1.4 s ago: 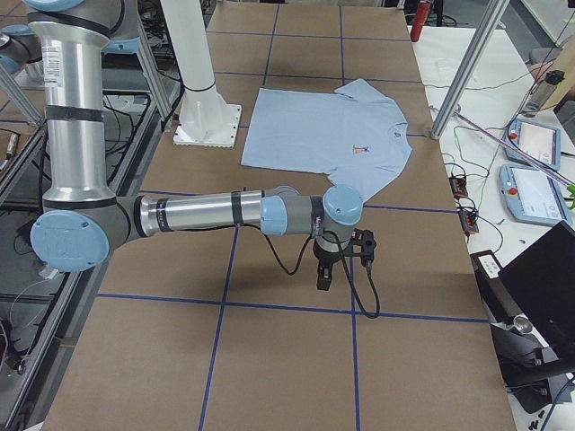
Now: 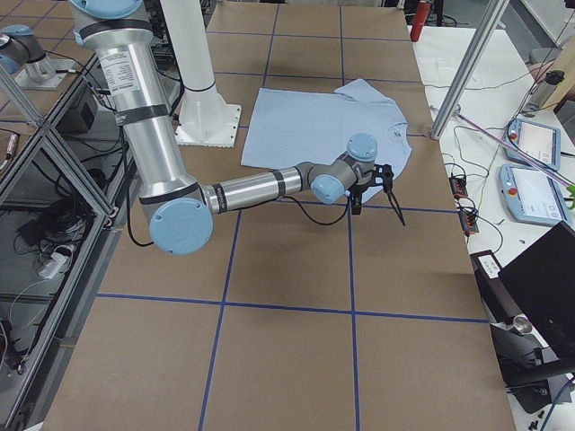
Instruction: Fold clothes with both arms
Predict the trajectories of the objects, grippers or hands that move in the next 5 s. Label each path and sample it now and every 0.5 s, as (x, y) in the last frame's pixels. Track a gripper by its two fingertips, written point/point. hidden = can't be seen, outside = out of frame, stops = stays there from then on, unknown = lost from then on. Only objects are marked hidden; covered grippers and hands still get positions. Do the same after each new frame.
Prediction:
robot's left gripper: outside outside outside outside outside outside outside outside outside/(327, 2) (344, 31)/(340, 34) (352, 61)/(353, 67)
robot's right gripper: (354, 189)/(354, 212) (356, 179)/(354, 200) (358, 191)/(355, 209) (361, 195)/(359, 208) (362, 199)/(361, 204) (360, 183)/(360, 183) (364, 154)/(364, 154) (360, 139)/(358, 145) (350, 113)/(343, 130) (326, 101)/(318, 119) (314, 100)/(307, 119)

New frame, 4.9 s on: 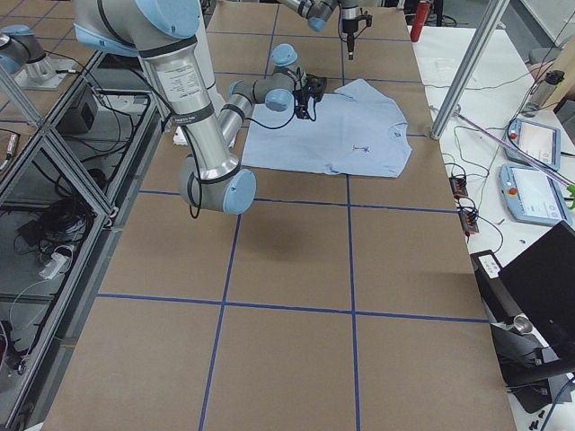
robot's left gripper: (351, 55)/(351, 61) (358, 71)/(360, 78) (360, 76)/(362, 82) (360, 78)/(362, 83) (361, 81)/(361, 82) (363, 87)/(363, 87) (362, 98)/(362, 98) (370, 103)/(370, 104) (358, 101)/(361, 103) (332, 90)/(336, 91) (320, 82)/(324, 82)
robot's right gripper: (315, 100)/(308, 119) (313, 102)/(306, 121) (313, 102)/(306, 121) (314, 102)/(307, 121) (314, 102)/(306, 121) (314, 102)/(306, 121) (313, 106)/(306, 124) (313, 106)/(305, 125) (311, 108)/(303, 127) (283, 119)/(272, 135) (265, 134)/(252, 148)

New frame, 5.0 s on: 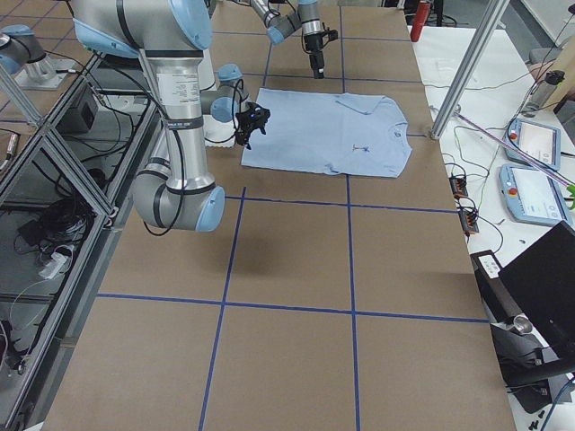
robot's left gripper: (318, 80)/(322, 80) (308, 70)/(312, 70) (307, 71)/(310, 70) (306, 71)/(310, 70) (306, 71)/(310, 71) (299, 70)/(304, 69) (272, 80)/(278, 85) (261, 83)/(265, 89) (259, 85)/(263, 91) (259, 87)/(262, 92) (260, 90)/(262, 94)
robot's right gripper: (264, 135)/(250, 149) (254, 141)/(240, 154) (252, 149)/(238, 160) (250, 155)/(238, 166) (246, 163)/(242, 166) (244, 160)/(243, 160) (247, 154)/(247, 155) stops

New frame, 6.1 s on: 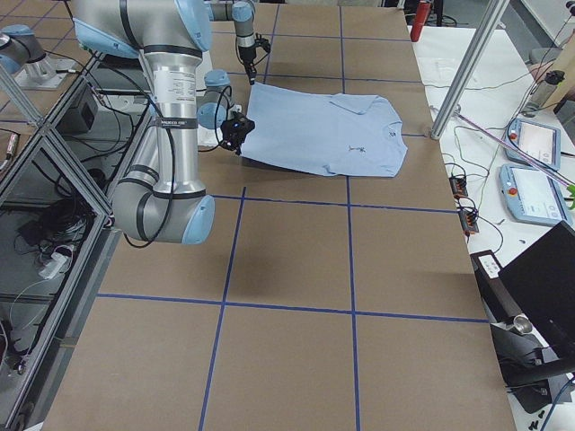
light blue T-shirt: (323, 132) (321, 131) (322, 131) (332, 133) (341, 134) (347, 134) (352, 133) (354, 132) stops
robot's left gripper: (253, 86)/(253, 86) (241, 72)/(241, 72) (269, 73)/(269, 73) (312, 78)/(312, 78) (342, 84)/(342, 84) (358, 87)/(358, 87) (363, 87)/(363, 87) (367, 82)/(367, 83) stops
robot's right gripper: (239, 154)/(239, 155) (234, 147)/(234, 147) (270, 144)/(270, 144) (320, 151)/(320, 151) (356, 162)/(355, 163) (370, 167)/(370, 167) (374, 165)/(374, 165) (376, 162)/(376, 162) (377, 162)/(377, 162) (381, 153)/(376, 161) (350, 151)/(342, 164)

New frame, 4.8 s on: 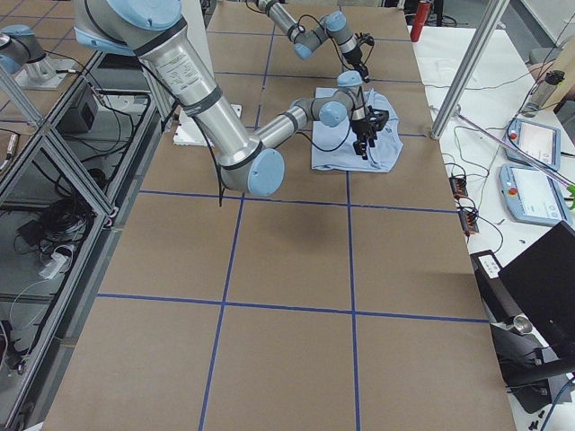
light blue T-shirt: (356, 130) (356, 130) (356, 130) (356, 130) (354, 130) (349, 131) (315, 141) (291, 146) (275, 148) (265, 150) (265, 150)
robot's left gripper: (367, 81)/(368, 82) (365, 79)/(366, 80) (363, 75)/(365, 76) (363, 73)/(364, 74) (362, 73)/(364, 74) (362, 71)/(364, 72) (359, 70)/(361, 71) (345, 72)/(348, 73) (322, 75)/(327, 76) (293, 88)/(300, 91) (281, 98)/(286, 102)
robot's right gripper: (373, 149)/(366, 160) (334, 154)/(324, 167) (323, 156)/(311, 167) (321, 160)/(309, 170) (317, 164)/(314, 167) (307, 154)/(307, 154) (260, 143)/(259, 143) (209, 140)/(209, 140) (208, 139)/(199, 146) (259, 127)/(242, 138) (281, 123)/(266, 135)

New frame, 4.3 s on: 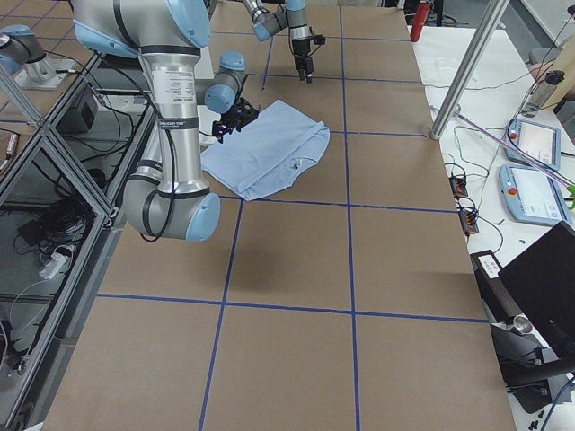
light blue T-shirt: (265, 150) (265, 150) (265, 150) (265, 150) (267, 149) (276, 145) (294, 140) (313, 139) (324, 138) (327, 137) (329, 136)
robot's left gripper: (303, 82)/(309, 84) (283, 96)/(289, 100) (278, 100)/(283, 104) (278, 102)/(281, 104) (281, 102)/(281, 102) (299, 95)/(299, 95) (344, 95)/(344, 95) (372, 105)/(372, 105) (380, 107)/(380, 107) (383, 103)/(383, 103) (371, 94)/(376, 96)
robot's right gripper: (239, 132)/(223, 142) (278, 123)/(262, 135) (284, 124)/(268, 136) (287, 127)/(272, 139) (291, 129)/(275, 141) (294, 127)/(279, 139) (298, 122)/(283, 135) (301, 122)/(286, 135) (301, 120)/(287, 135) (297, 123)/(286, 138) (284, 129)/(279, 143)

